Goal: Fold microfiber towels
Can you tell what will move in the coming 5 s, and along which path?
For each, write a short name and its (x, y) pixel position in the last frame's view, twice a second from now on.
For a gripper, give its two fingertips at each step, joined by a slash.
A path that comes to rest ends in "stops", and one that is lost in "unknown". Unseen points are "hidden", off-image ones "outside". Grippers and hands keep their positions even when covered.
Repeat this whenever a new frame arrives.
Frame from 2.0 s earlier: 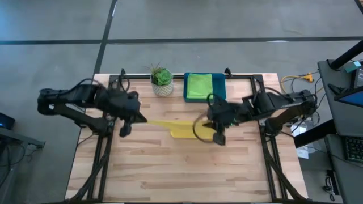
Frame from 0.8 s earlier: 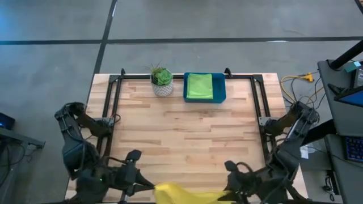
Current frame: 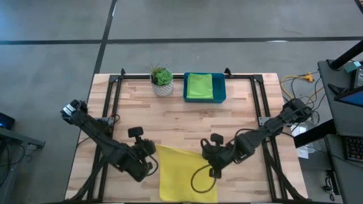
yellow microfiber towel: (187, 176) (187, 171) (187, 164) (186, 148) (185, 144) stops
robot's left gripper: (153, 143)/(153, 143) (158, 136)/(158, 136) (163, 126)/(163, 126) (163, 112)/(163, 112) (161, 105)/(162, 107) (162, 114)/(163, 118) (159, 125)/(160, 128) (163, 145)/(163, 149) (169, 177)/(168, 182) (167, 173)/(166, 177) (165, 174)/(164, 179)
robot's right gripper: (205, 159)/(205, 159) (202, 147)/(202, 147) (201, 133)/(201, 133) (202, 121)/(202, 120) (203, 113)/(204, 111) (204, 120)/(205, 116) (208, 146)/(208, 143) (215, 154)/(215, 151) (216, 161)/(216, 157) (220, 164)/(219, 159) (220, 163)/(220, 158)

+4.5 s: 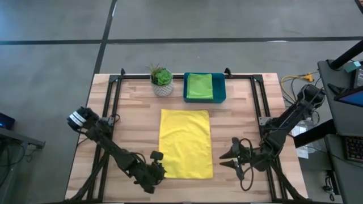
yellow microfiber towel: (185, 144) (185, 145) (184, 145) (184, 145) (184, 145) (184, 145) (184, 145) (184, 144) (188, 147) (189, 152) (189, 146)
robot's left gripper: (167, 173)/(166, 177) (165, 174)/(164, 179) (162, 173)/(162, 175) (162, 174)/(162, 174) (163, 174)/(163, 174) (163, 175)/(163, 175) (163, 175)/(163, 175) (163, 175)/(163, 175) (164, 177)/(164, 177) (166, 182)/(166, 182) (165, 167)/(165, 167)
robot's right gripper: (220, 164)/(219, 159) (220, 163)/(220, 158) (220, 163)/(220, 158) (219, 163)/(219, 158) (210, 178)/(210, 173) (205, 183)/(205, 178) (204, 180)/(204, 175) (208, 176)/(208, 175) (208, 183)/(208, 183) (213, 188)/(213, 188) (212, 171)/(212, 171)

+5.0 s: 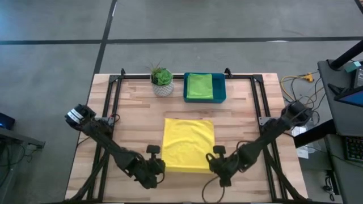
yellow microfiber towel: (189, 146) (189, 143) (189, 141) (189, 137) (189, 134) (189, 132) (188, 128) (187, 124) (187, 125) (188, 128) (191, 134)
robot's left gripper: (165, 167)/(165, 167) (168, 150)/(168, 150) (169, 136)/(169, 136) (169, 129)/(169, 129) (170, 121)/(170, 121) (168, 119)/(168, 119) (167, 111)/(167, 111) (164, 103)/(165, 106) (170, 118)/(170, 122) (167, 130)/(168, 132) (182, 155)/(183, 156)
robot's right gripper: (212, 171)/(212, 171) (210, 152)/(210, 152) (209, 140)/(209, 140) (208, 131)/(208, 131) (207, 125)/(207, 125) (208, 121)/(208, 121) (208, 117)/(208, 117) (209, 111)/(210, 109) (202, 120)/(204, 116) (204, 141)/(205, 138) (207, 151)/(208, 147)

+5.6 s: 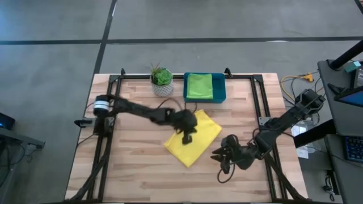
yellow microfiber towel: (193, 138) (192, 137) (190, 136) (187, 135) (184, 134) stops
robot's left gripper: (196, 132)/(196, 132) (201, 123)/(201, 123) (184, 119)/(184, 119) (187, 112)/(187, 112) (165, 137)/(165, 137) (165, 143)/(165, 143) (169, 144)/(169, 144) (174, 145)/(174, 145) (166, 150)/(166, 150) stops
robot's right gripper: (211, 157)/(212, 153) (209, 152)/(211, 149) (208, 147)/(210, 144) (205, 152)/(206, 148) (196, 159)/(196, 151) (197, 164)/(194, 156) (194, 162)/(191, 155) (193, 164)/(190, 157) (194, 164)/(191, 157) (193, 162)/(191, 158) (192, 160)/(191, 160)

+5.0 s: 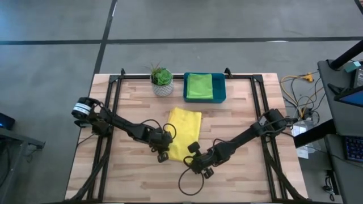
yellow microfiber towel: (183, 135) (184, 136) (184, 138) (185, 144) (184, 144) (184, 144) (184, 142) (185, 140) (183, 137) (181, 136) (179, 137)
robot's left gripper: (167, 150)/(167, 150) (169, 146)/(169, 146) (172, 134)/(172, 134) (170, 147)/(170, 147) (169, 151)/(169, 151) (172, 143)/(172, 143) (170, 146)/(170, 146) (169, 149)/(169, 149) stops
robot's right gripper: (192, 160)/(191, 160) (192, 162)/(192, 162) (195, 165)/(195, 165) (194, 162)/(194, 162) (192, 147)/(192, 147) (195, 147)/(195, 147) (194, 140)/(194, 140) (196, 131)/(196, 131) (192, 124)/(192, 124) (188, 124)/(188, 124) (177, 119)/(177, 119)

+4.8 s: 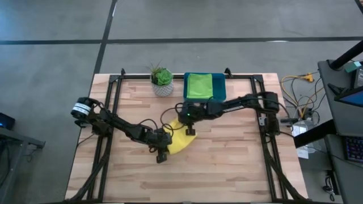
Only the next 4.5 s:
yellow microfiber towel: (179, 135) (181, 138) (183, 141) (185, 144) (185, 142) stops
robot's left gripper: (168, 151)/(168, 151) (168, 151)/(168, 151) (169, 146)/(169, 146) (175, 132)/(175, 132) (175, 136)/(175, 136) (175, 136)/(175, 136) (175, 136)/(175, 136) (175, 137)/(175, 137) (175, 137)/(175, 137) (176, 132)/(176, 132)
robot's right gripper: (180, 121)/(180, 121) (182, 119)/(182, 119) (202, 146)/(202, 146) (197, 148)/(197, 148) (192, 134)/(192, 134) (197, 131)/(197, 131) (198, 131)/(198, 131) (198, 126)/(198, 126) (200, 126)/(201, 124) (191, 136)/(193, 132)

